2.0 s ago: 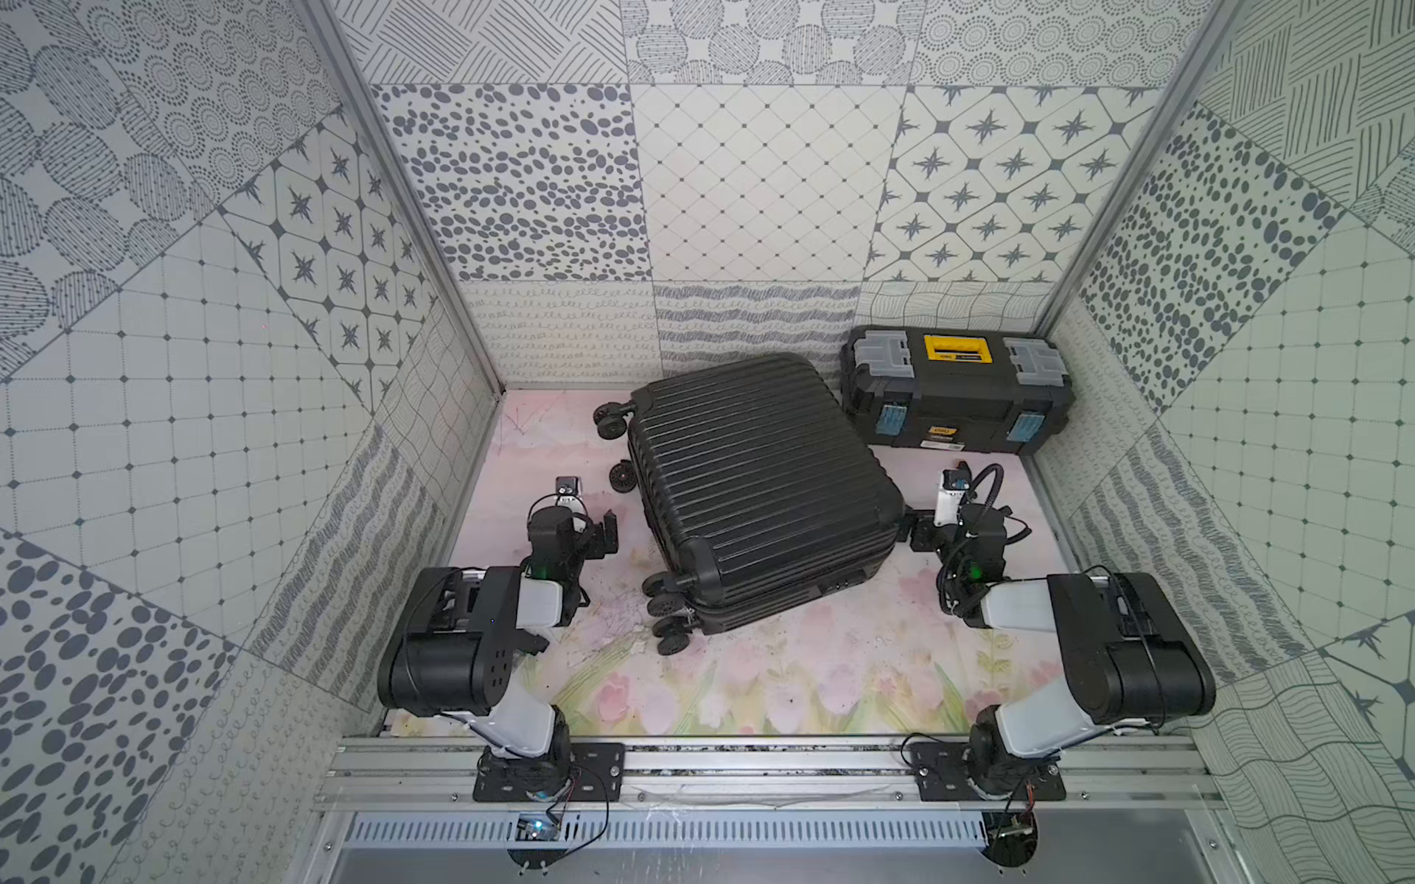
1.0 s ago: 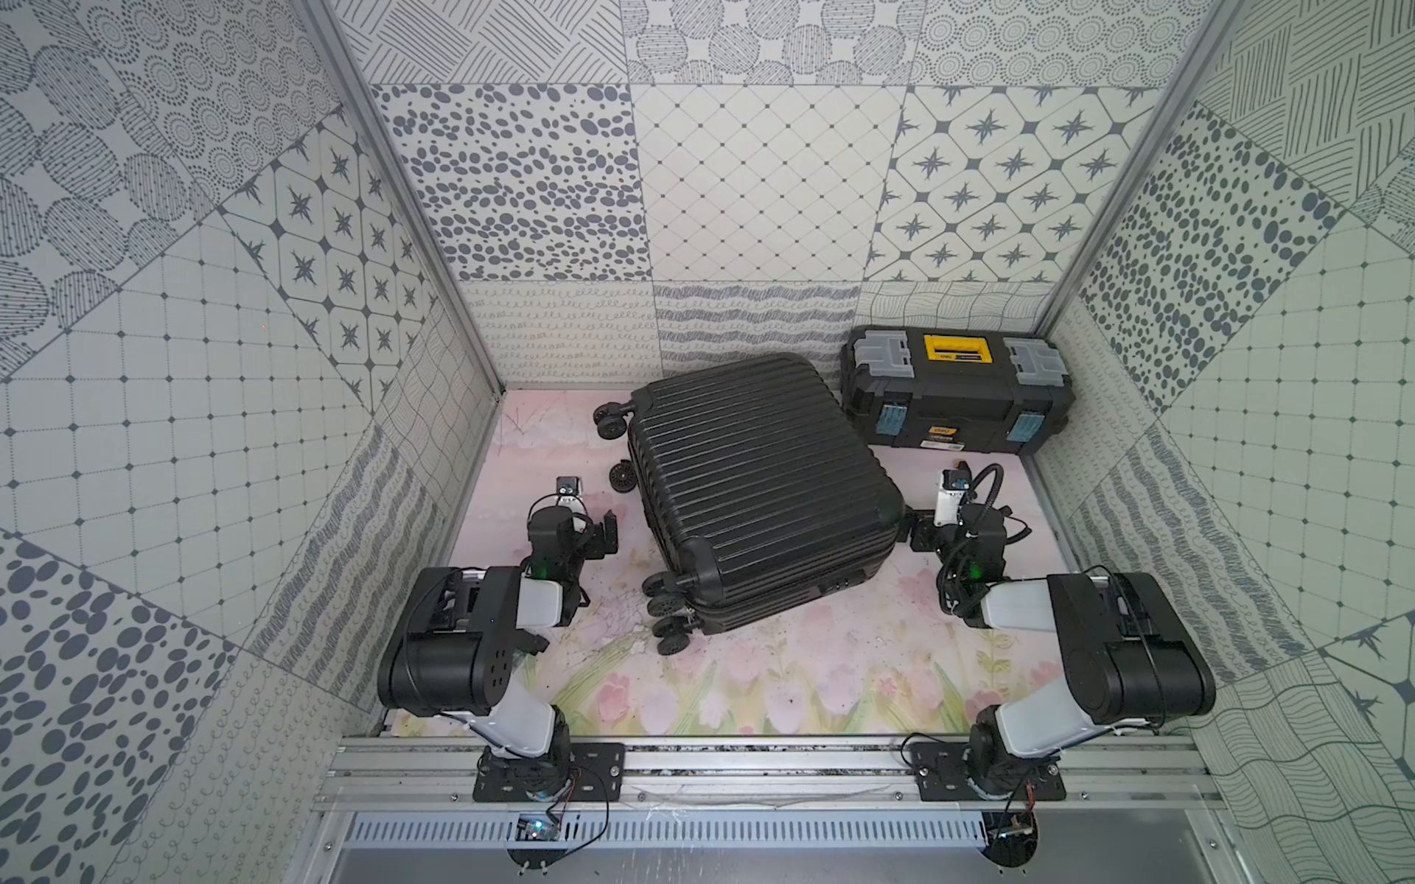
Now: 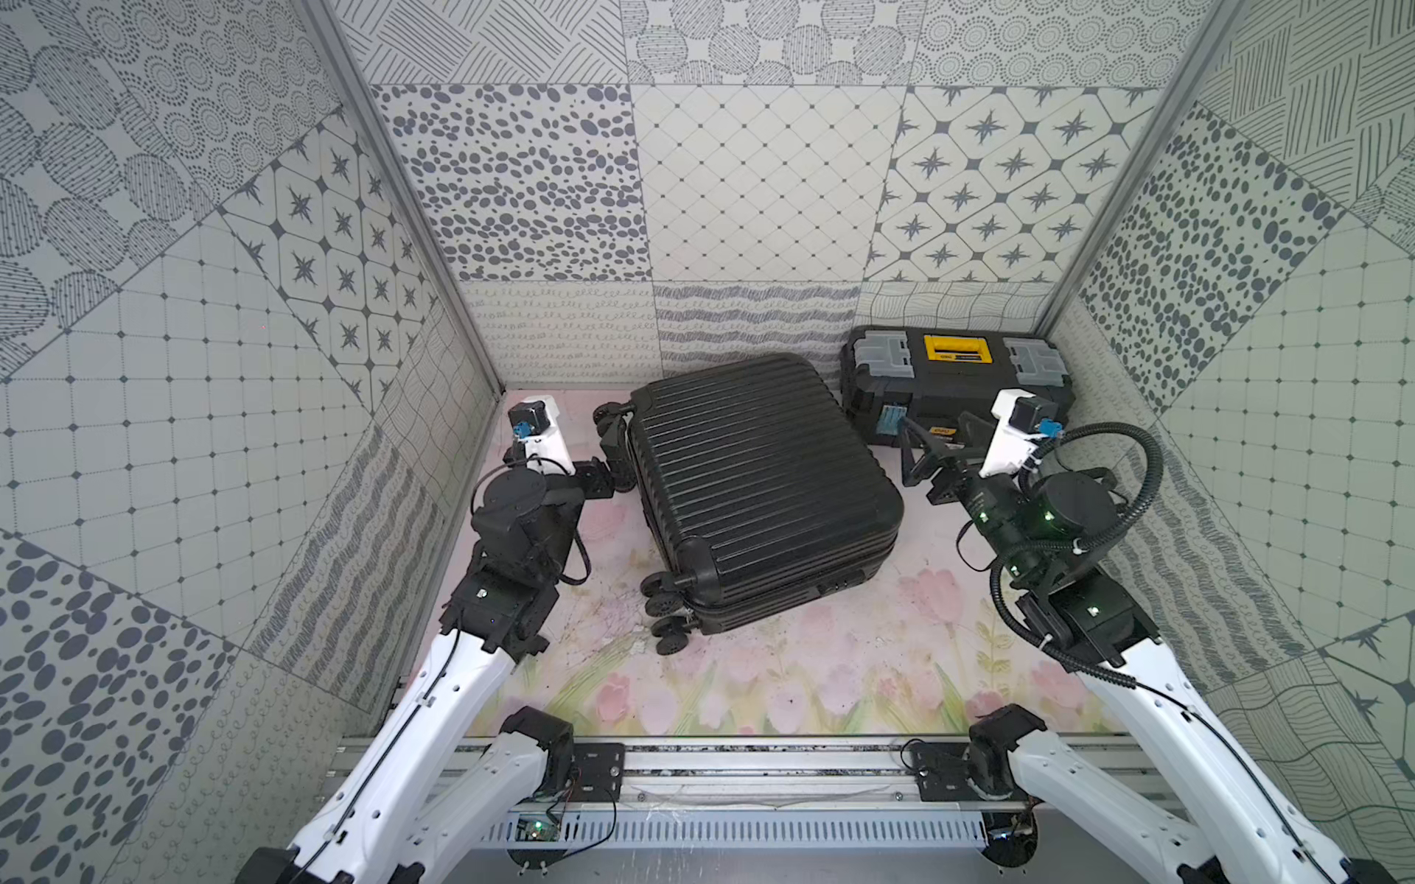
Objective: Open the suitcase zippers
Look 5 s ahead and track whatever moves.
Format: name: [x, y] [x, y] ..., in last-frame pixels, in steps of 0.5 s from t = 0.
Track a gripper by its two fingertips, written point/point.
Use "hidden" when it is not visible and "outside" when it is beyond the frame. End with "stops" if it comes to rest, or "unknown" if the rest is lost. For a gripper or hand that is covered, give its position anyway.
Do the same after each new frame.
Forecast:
left gripper: [606, 433]/[621, 418] [633, 439]/[641, 418] [661, 444]/[661, 418] [683, 465]/[680, 439] [682, 546]/[696, 547] [681, 628]/[712, 654] [657, 594]/[688, 606] [656, 579]/[678, 584] stops
right gripper: [904, 420]/[968, 411] [894, 448]/[940, 428] [884, 475]/[912, 444] [871, 502]/[886, 462] [847, 527]/[869, 484] [823, 552]/[853, 506] [815, 556]/[848, 510] [810, 560]/[842, 516] [809, 570]/[842, 530] [801, 583]/[833, 543] [791, 596]/[821, 556]

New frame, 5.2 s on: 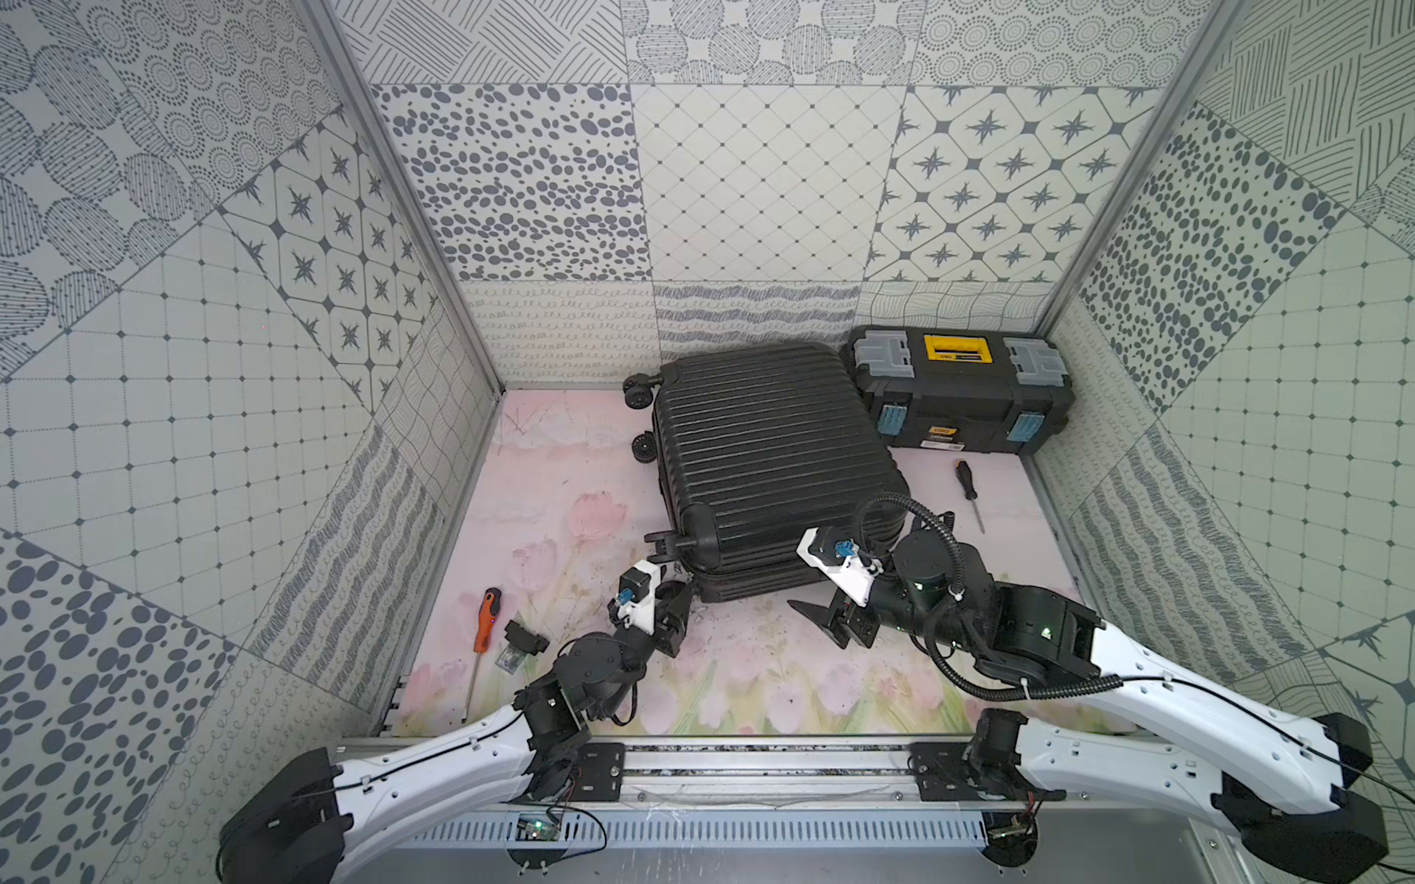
left gripper: [665, 575]/[690, 581] [675, 575]/[695, 583] [681, 575]/[701, 581] [683, 575]/[702, 583] [685, 576]/[704, 584] [688, 577]/[705, 586] [689, 577]/[705, 586] [694, 579]/[706, 587] stops
right gripper: [787, 601]/[816, 561] [794, 597]/[823, 559] [794, 597]/[823, 559] [785, 600]/[811, 564] [776, 603]/[799, 569] [767, 606]/[787, 575] [742, 574]/[763, 546] [787, 545]/[812, 517] [794, 560]/[816, 532] [794, 572]/[815, 544] [790, 589]/[810, 560]

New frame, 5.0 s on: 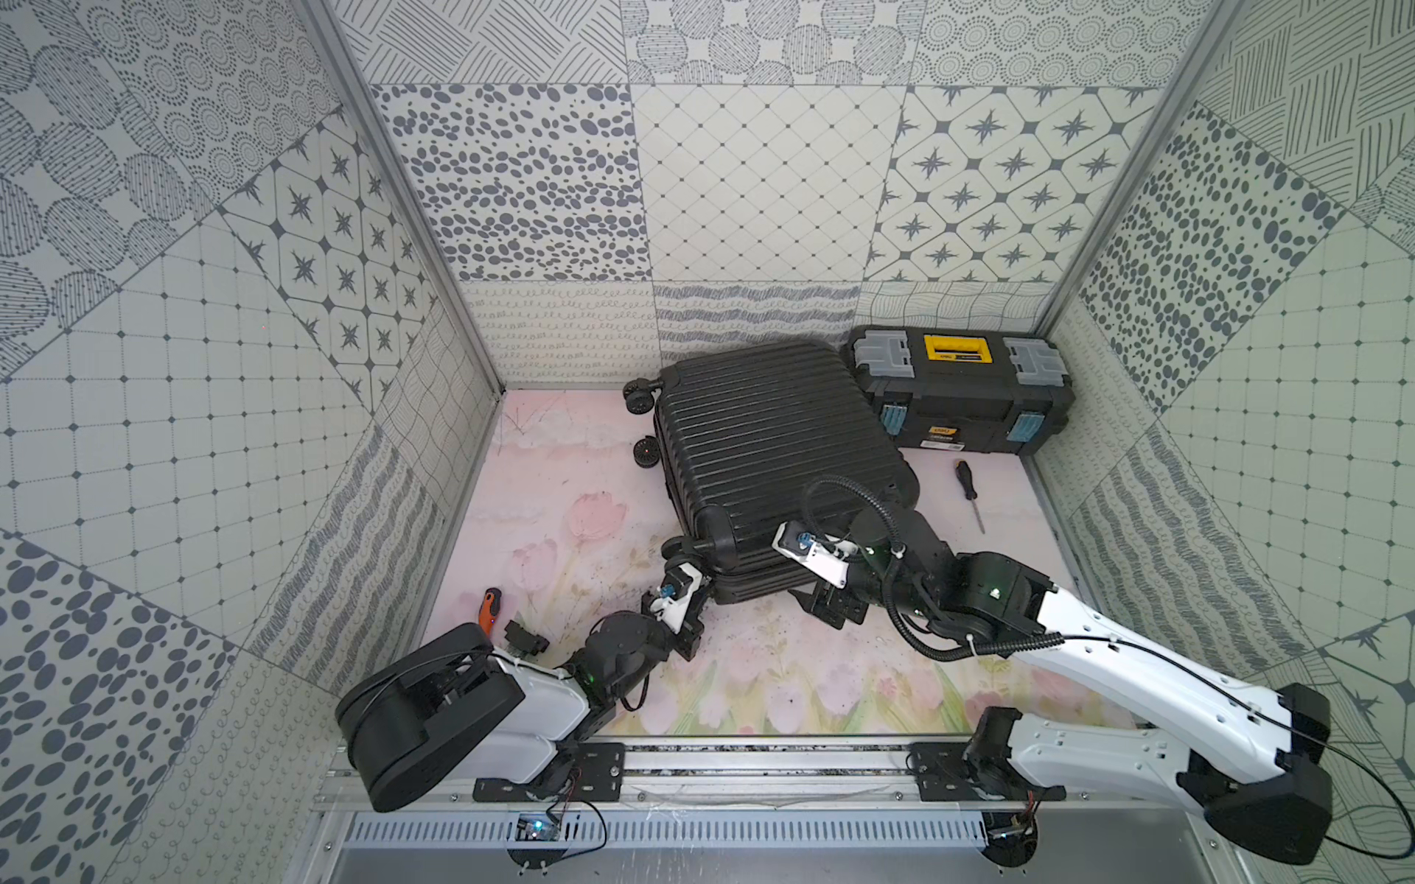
black hard-shell suitcase: [781, 469] [781, 469] [781, 469] [777, 468] [771, 466] [763, 471] [758, 479] [744, 478] [719, 470] [703, 469] [696, 468]
left gripper: [703, 577]/[714, 583] [703, 577]/[714, 583] [703, 577]/[714, 583] [699, 577]/[710, 583] [694, 577]/[705, 583] [692, 583]/[703, 590] [707, 596]/[717, 602] [724, 594]/[732, 601] [719, 578]/[728, 583] [750, 578]/[759, 584] [770, 580]/[784, 589]
right gripper: [789, 590]/[809, 561] [765, 558]/[786, 530] [870, 465]/[889, 438] [907, 439]/[917, 418] [887, 454]/[885, 441] [892, 469]/[893, 453] [889, 485]/[895, 469] [872, 514]/[880, 496] [836, 552]/[849, 530] [813, 567]/[828, 543] [809, 569]/[821, 547]

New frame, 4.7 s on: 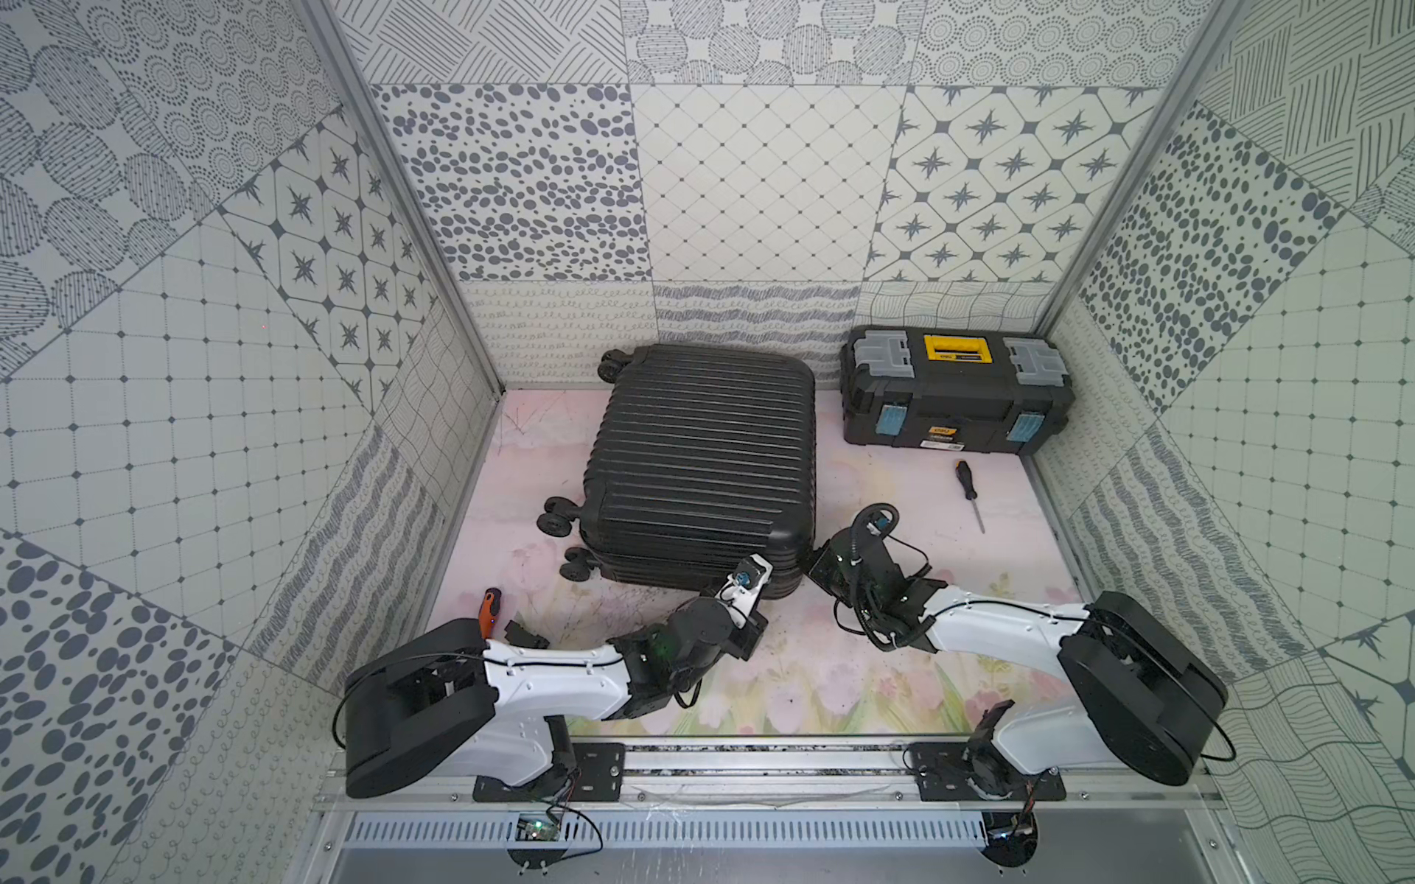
left gripper: [763, 579]/[772, 586] [774, 580]/[790, 591] [777, 579]/[797, 594] [746, 569]/[759, 590] [716, 559]/[721, 586] [731, 536]/[737, 559] [744, 522]/[750, 544] [748, 521]/[752, 543] [747, 517]/[751, 540] [778, 486]/[774, 513] [785, 486]/[778, 513]
right gripper: [807, 570]/[823, 546] [809, 568]/[820, 547] [808, 567]/[815, 550] [788, 573]/[798, 560] [769, 579]/[781, 570] [764, 580]/[775, 572] stops

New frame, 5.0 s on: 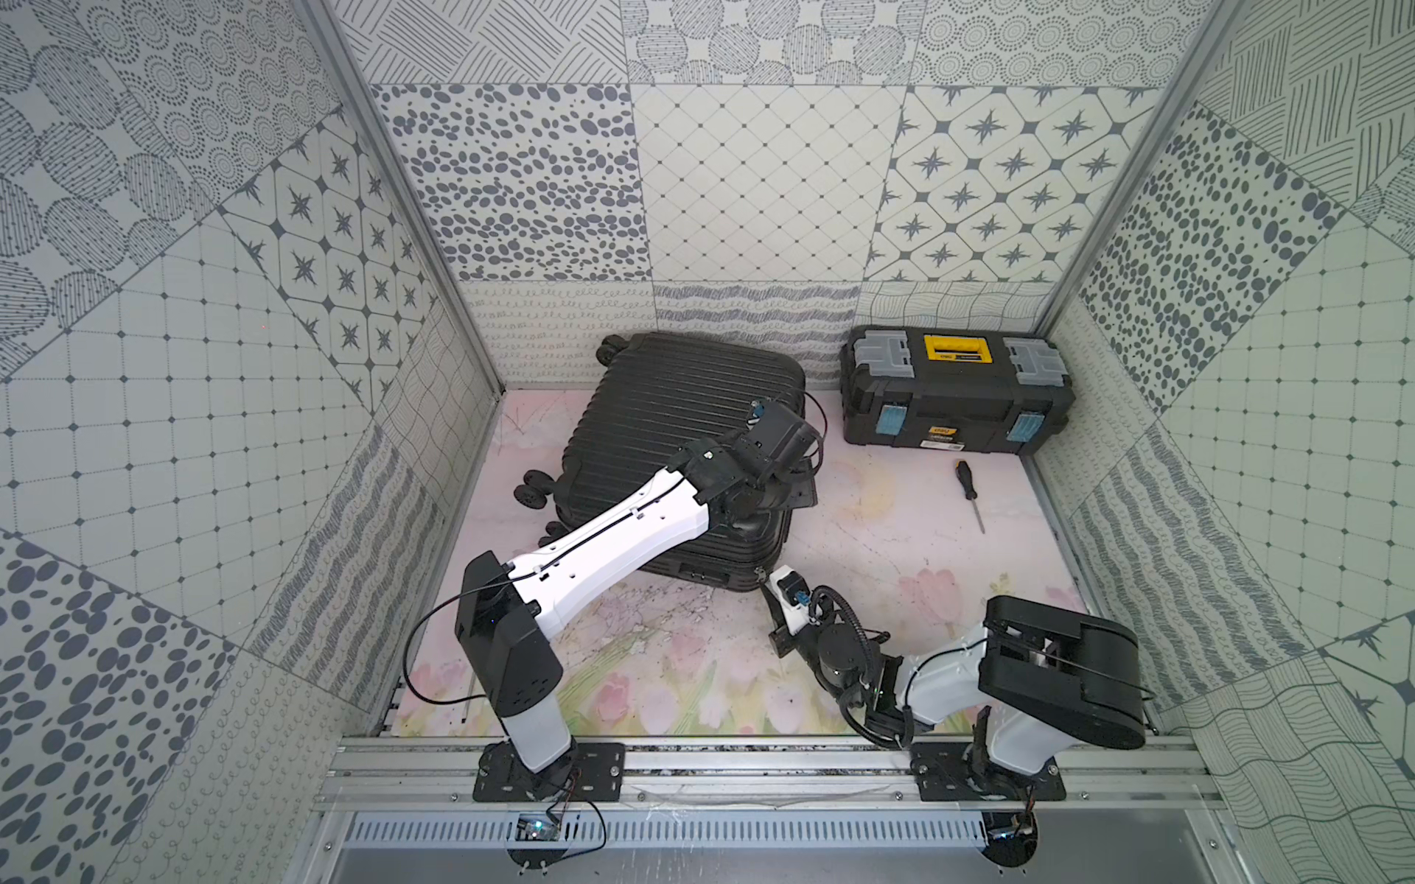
left gripper: [785, 486]/[778, 513] [781, 493]/[774, 519] [765, 519]/[756, 544] [732, 490]/[727, 516] [688, 479]/[682, 505] [675, 481]/[667, 507] stops
right gripper: [758, 581]/[769, 575] [750, 581]/[761, 575] [756, 575]/[769, 568] [738, 591]/[758, 581] [713, 589]/[728, 578] [715, 577]/[726, 572] [718, 573]/[729, 568] [727, 577]/[738, 570] [716, 575]/[727, 569] stops

